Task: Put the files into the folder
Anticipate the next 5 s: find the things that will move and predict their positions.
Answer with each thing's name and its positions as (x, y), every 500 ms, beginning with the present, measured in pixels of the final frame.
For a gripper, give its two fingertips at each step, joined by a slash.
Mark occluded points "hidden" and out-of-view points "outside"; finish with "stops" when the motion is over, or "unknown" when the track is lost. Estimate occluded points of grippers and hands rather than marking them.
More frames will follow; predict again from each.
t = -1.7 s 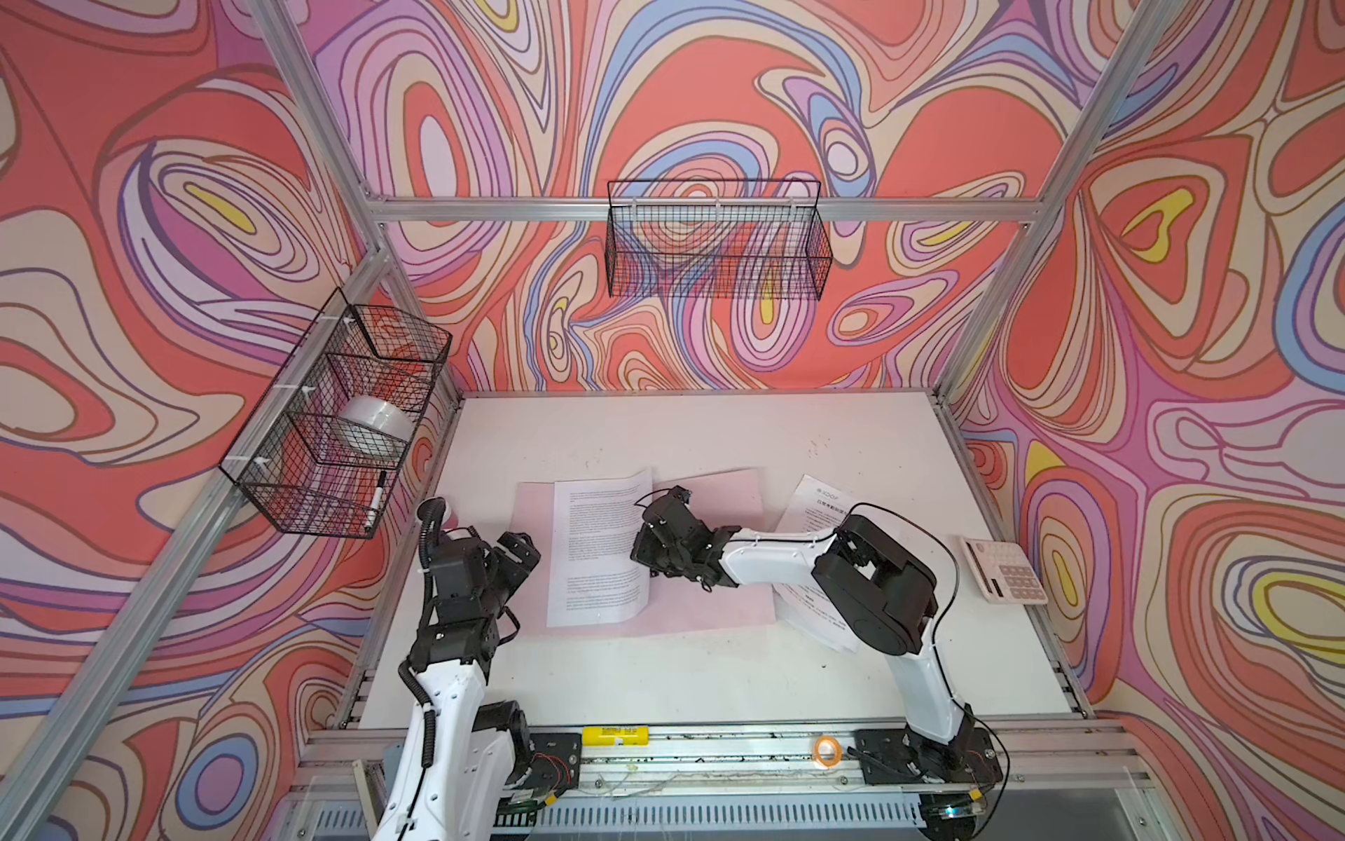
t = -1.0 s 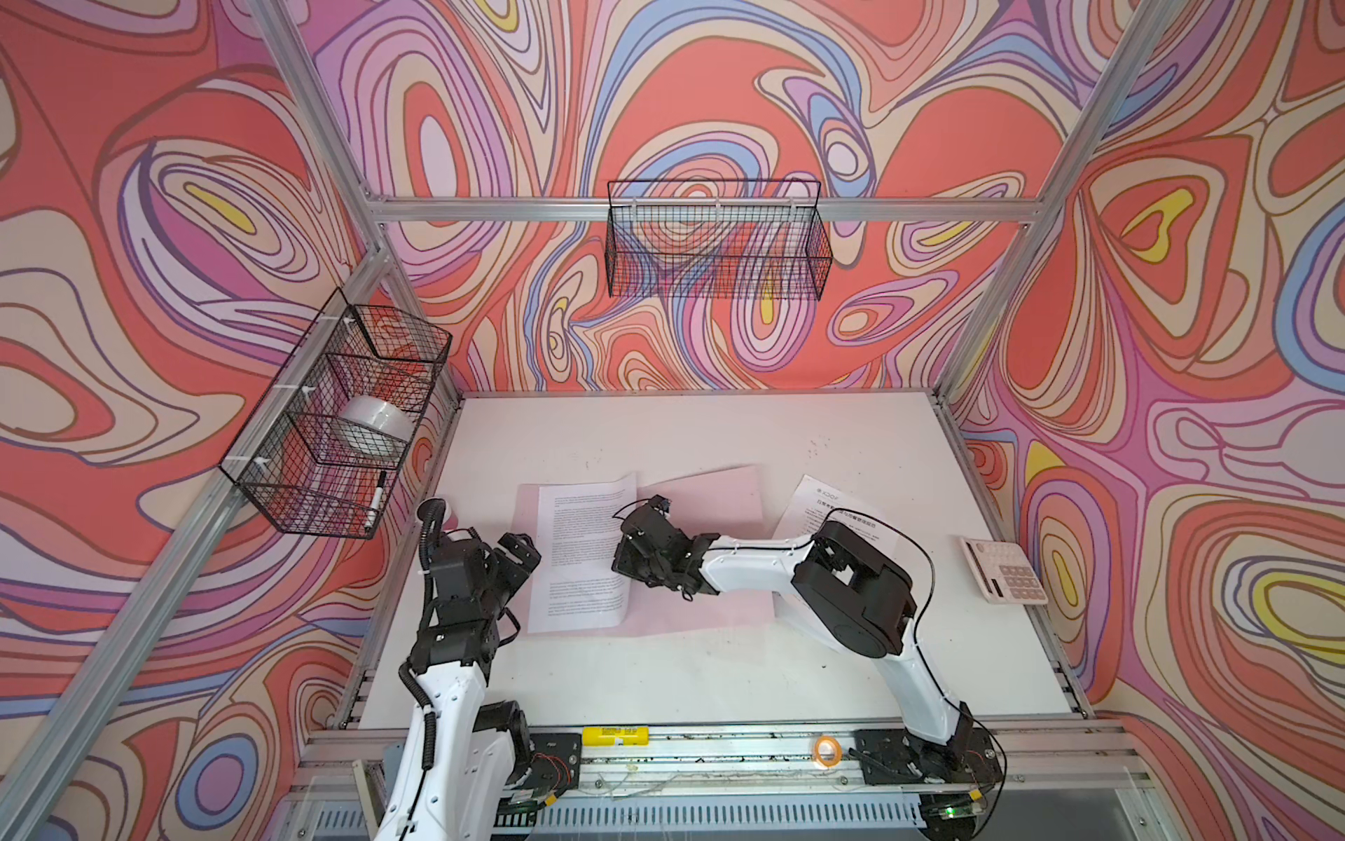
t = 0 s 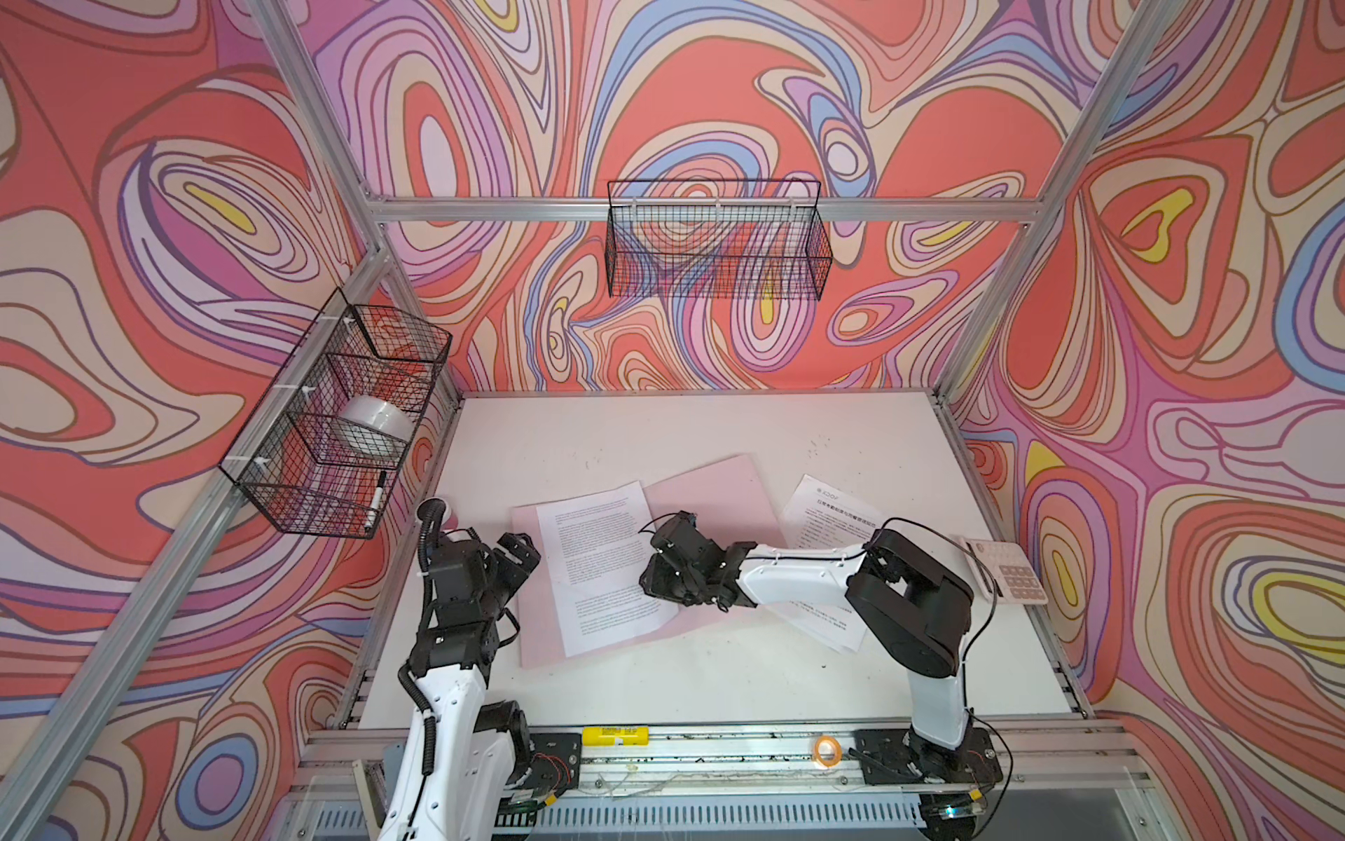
robot's left gripper: (493, 579)/(524, 538) (495, 588)/(528, 546) (503, 596)/(536, 555) (513, 585)/(540, 551) (524, 553)/(539, 530) (531, 525)/(531, 524) (534, 523)/(535, 522) (534, 521)/(535, 521) (534, 522)/(535, 522) (531, 527)/(531, 526) (529, 532)/(530, 531)
robot's right gripper: (641, 580)/(660, 585) (656, 585)/(672, 589) (665, 579)/(680, 585) (664, 578)/(678, 585) (651, 569)/(663, 576) (650, 566)/(663, 575) (651, 564)/(669, 572) (673, 575)/(693, 580) (683, 585)/(684, 585) (675, 594)/(675, 594) (676, 602)/(676, 602)

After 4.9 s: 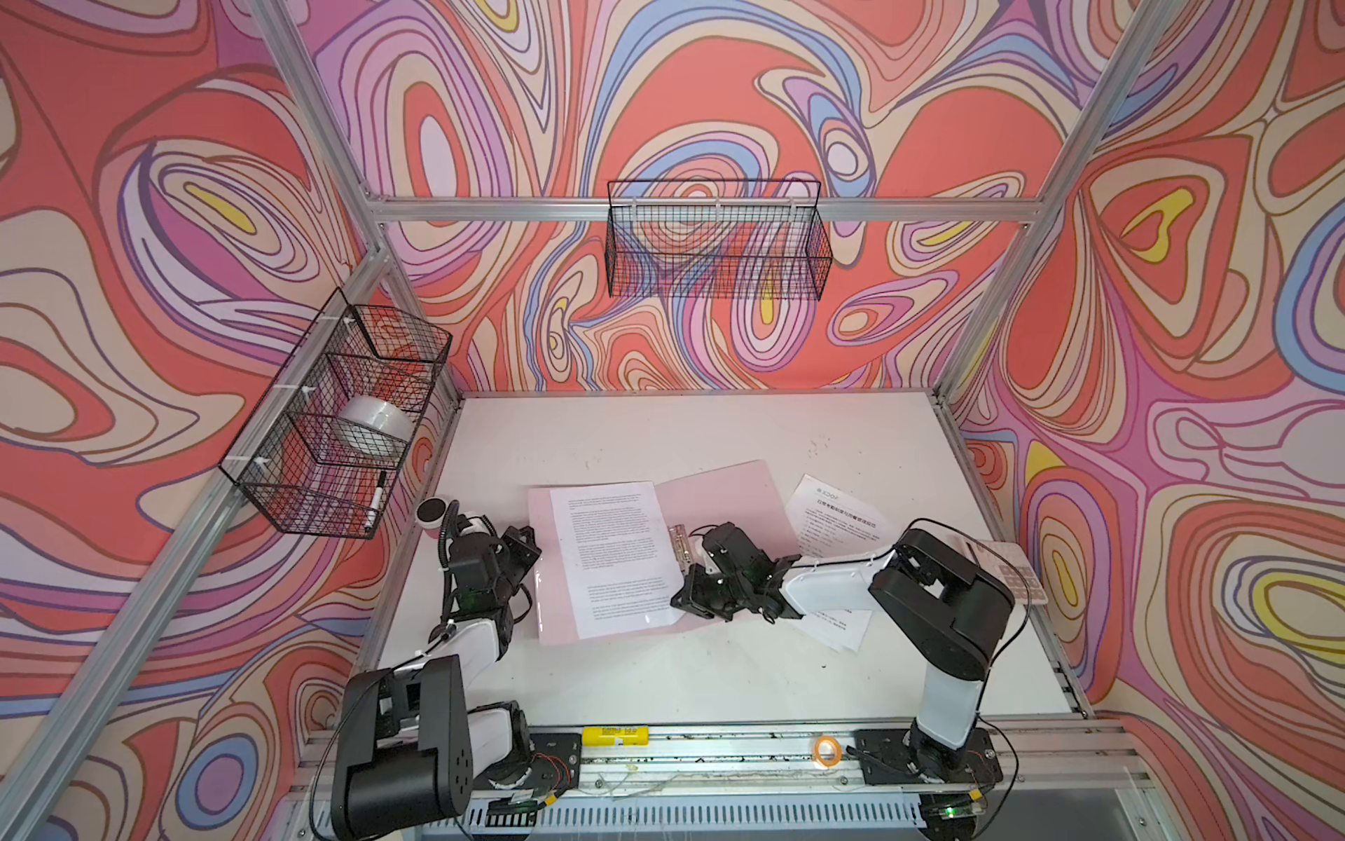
robot's right gripper: (673, 602)/(673, 602) (681, 597)/(682, 597) (663, 601)/(663, 601) (660, 607)/(661, 607) (636, 600)/(653, 618) (650, 601)/(679, 615) (671, 572)/(699, 574) (666, 585)/(694, 585) (648, 587)/(674, 587) (633, 596)/(659, 595) (644, 592)/(675, 589)

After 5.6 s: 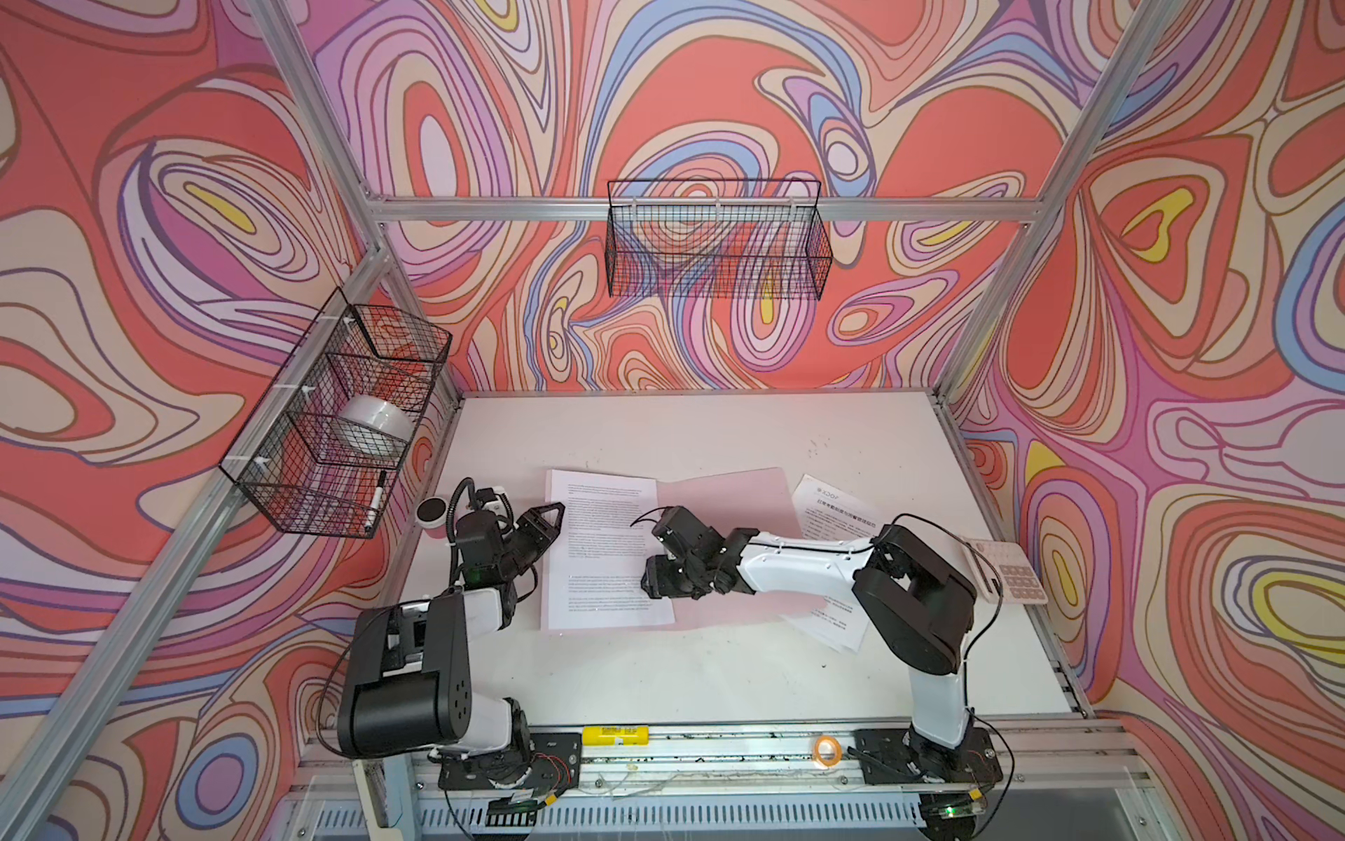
robot's left gripper: (554, 518)/(563, 507) (564, 500)/(565, 500) (566, 485)/(567, 485) (566, 488)/(566, 488) (566, 488)/(566, 488) (565, 488)/(566, 488) (566, 488)/(567, 488) (567, 488)/(567, 488) (567, 488)/(568, 487) (563, 484)/(564, 483) (571, 494)/(572, 494)
robot's right gripper: (642, 585)/(668, 584) (658, 561)/(682, 564) (678, 522)/(684, 523) (688, 559)/(695, 561) (682, 560)/(686, 562) (682, 564)/(685, 565) (682, 566)/(684, 567) (682, 567)/(683, 568) (685, 567)/(685, 567) (680, 565)/(680, 565) (702, 552)/(702, 552)

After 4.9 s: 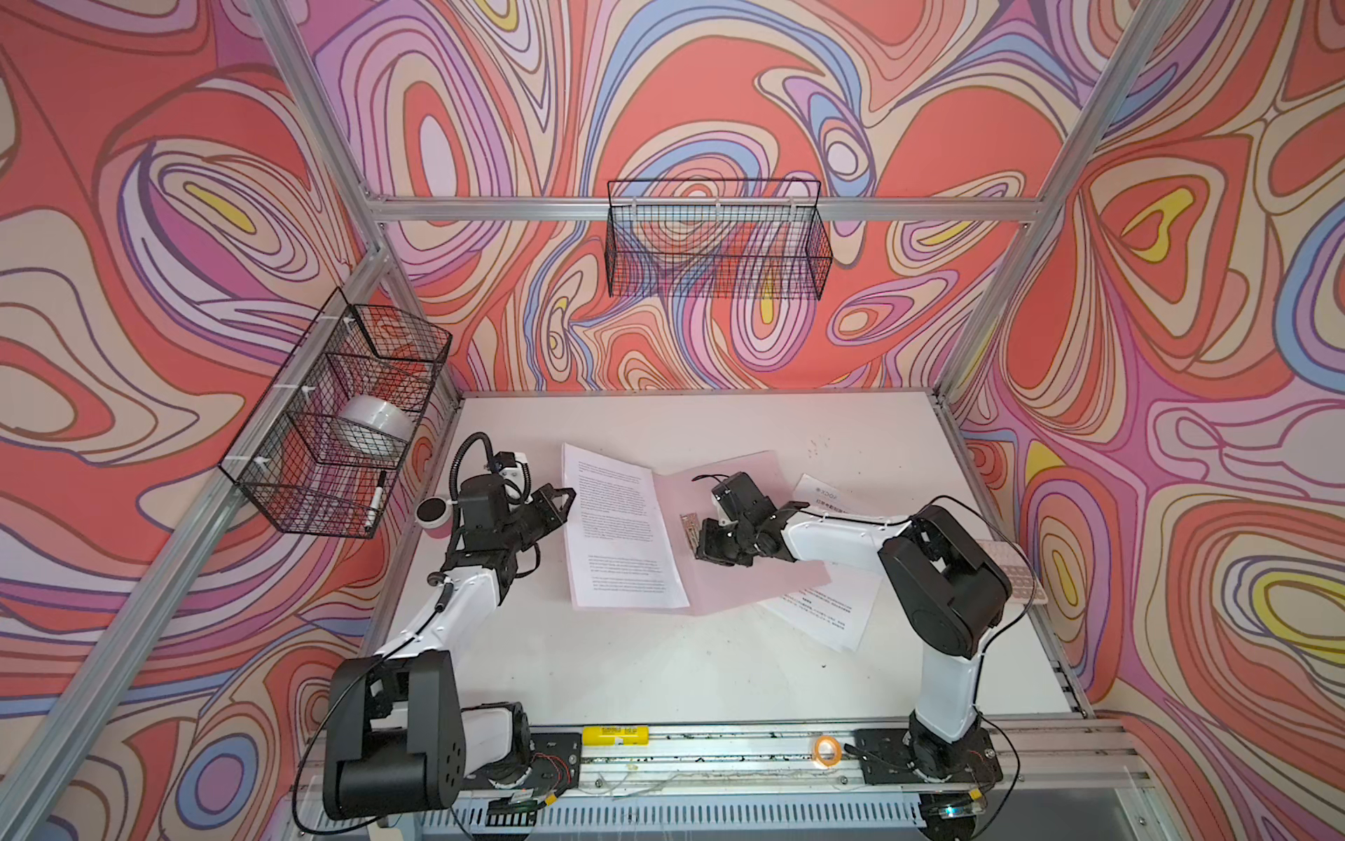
single printed sheet: (622, 530) (622, 532) (621, 532) (620, 532) (620, 532) (620, 532) (619, 532) (612, 537) (597, 551) stops
robot's left gripper: (571, 493)/(571, 493) (573, 496)/(573, 495) (573, 494)/(573, 494) (573, 493)/(574, 492) (574, 492)/(574, 492) (575, 492)/(575, 492) (575, 492)/(576, 492) (560, 483)/(566, 480) (521, 465)/(559, 442) (669, 419)/(707, 412) (775, 426)/(803, 426)
robot's right gripper: (701, 553)/(701, 553) (699, 550)/(700, 550) (682, 524)/(696, 533) (715, 555)/(723, 558) (695, 567)/(700, 569) (671, 529)/(675, 531) (674, 512)/(677, 513) (687, 491)/(698, 497) (722, 500)/(740, 507) (753, 494)/(772, 501) (788, 501)/(808, 509)

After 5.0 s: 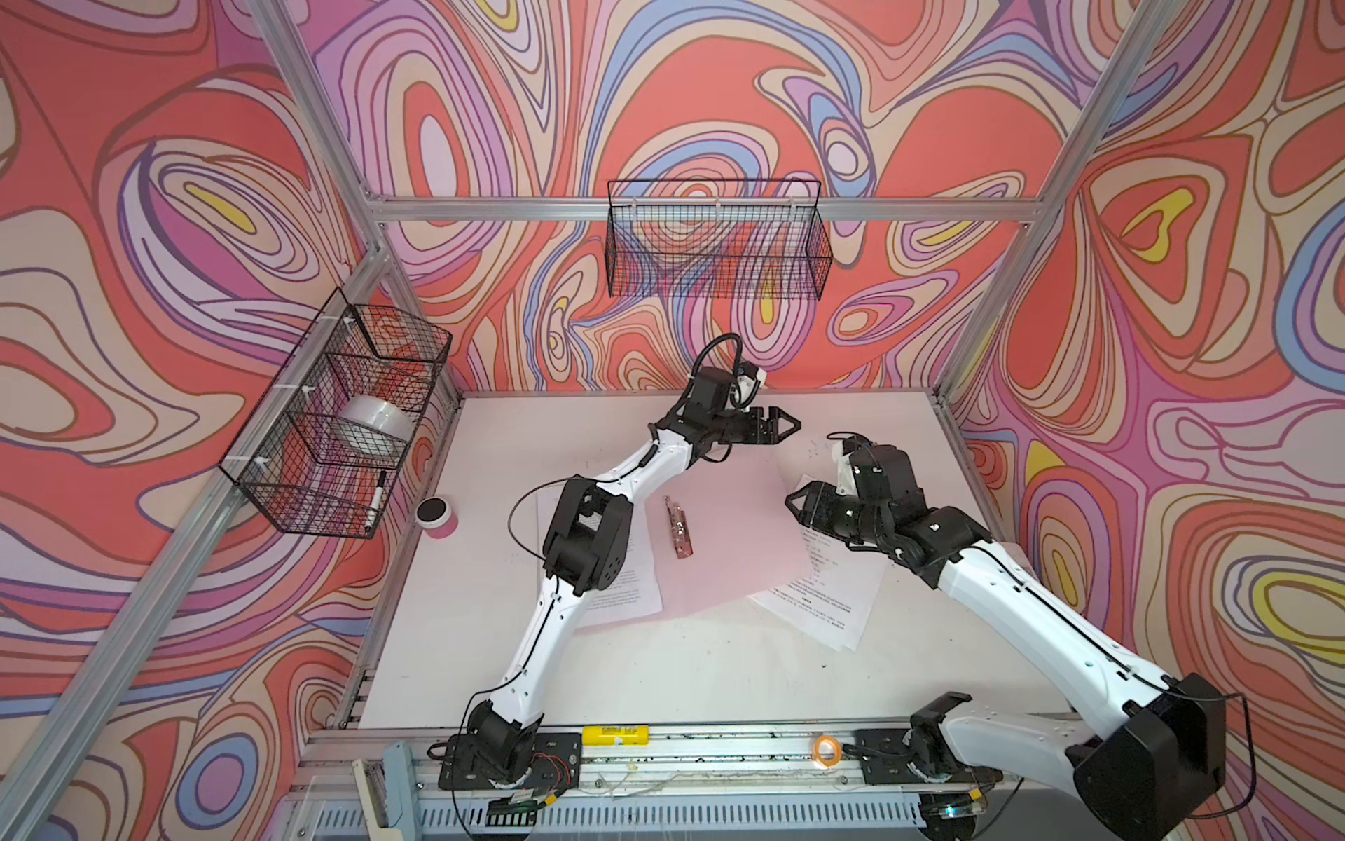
stack of printed papers: (826, 559) (826, 559) (826, 559) (826, 559) (826, 563) (826, 578) (827, 581) (838, 582) (888, 575) (920, 537) (834, 564)
robot's left gripper: (772, 426)/(800, 425) (792, 459)/(822, 462) (791, 469)/(820, 473) (794, 475)/(821, 476) (803, 485)/(824, 486) (808, 498)/(817, 498) (814, 503)/(814, 503) (836, 495)/(836, 495) (932, 487)/(933, 487) (951, 485)/(952, 485) (888, 425)/(889, 425)
robot's right gripper: (787, 500)/(807, 508) (797, 504)/(817, 513) (799, 507)/(817, 516) (800, 509)/(818, 517) (799, 517)/(816, 525) (804, 519)/(820, 526) (803, 518)/(820, 526) (827, 497)/(845, 505) (881, 447)/(902, 457) (923, 393)/(946, 403) (929, 361)/(955, 371)

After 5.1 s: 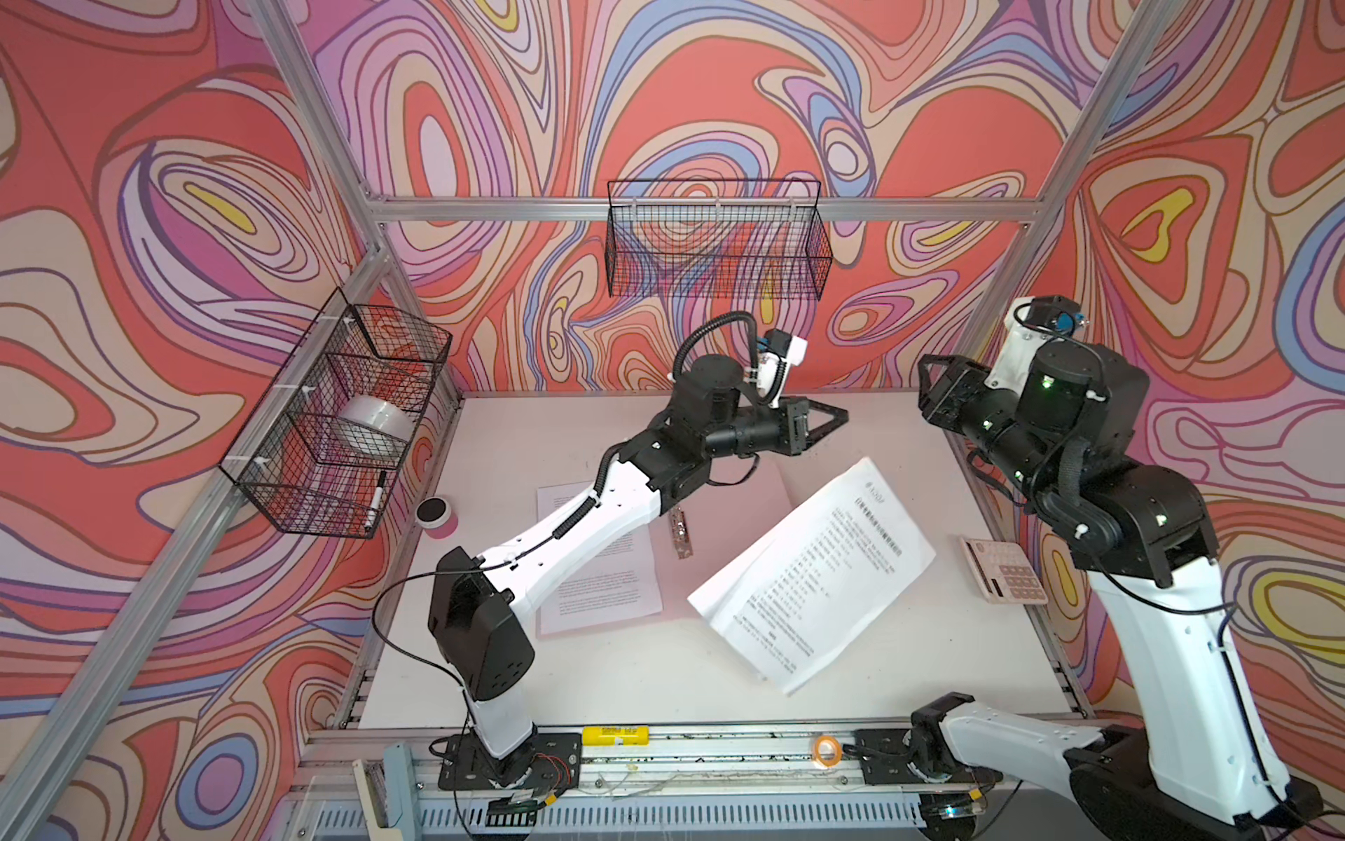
stack of printed papers: (811, 574) (805, 704) (805, 704) (805, 704) (805, 705) (805, 706) (803, 706) (800, 705) (801, 650) (738, 557) (746, 549)
orange tape roll: (826, 748) hidden hidden hidden hidden hidden hidden hidden hidden (826, 713) (826, 713)
robot's left gripper: (846, 418)/(847, 418) (744, 432)/(745, 432) (786, 492)/(808, 504) (808, 583)/(827, 599) (797, 598)/(817, 616) (810, 592)/(826, 606) (812, 610)/(825, 622) (820, 613)/(823, 615) (838, 567)/(838, 567) (728, 477)/(729, 477) (719, 473)/(719, 473)
robot's right gripper: (922, 360)/(949, 370) (838, 450)/(860, 459) (844, 513)/(869, 524) (868, 479)/(893, 491) (862, 484)/(886, 495) (858, 486)/(882, 496) (854, 487)/(877, 497) (854, 487)/(878, 496) (857, 437)/(880, 447) (834, 412)/(855, 424) (798, 519)/(828, 534)

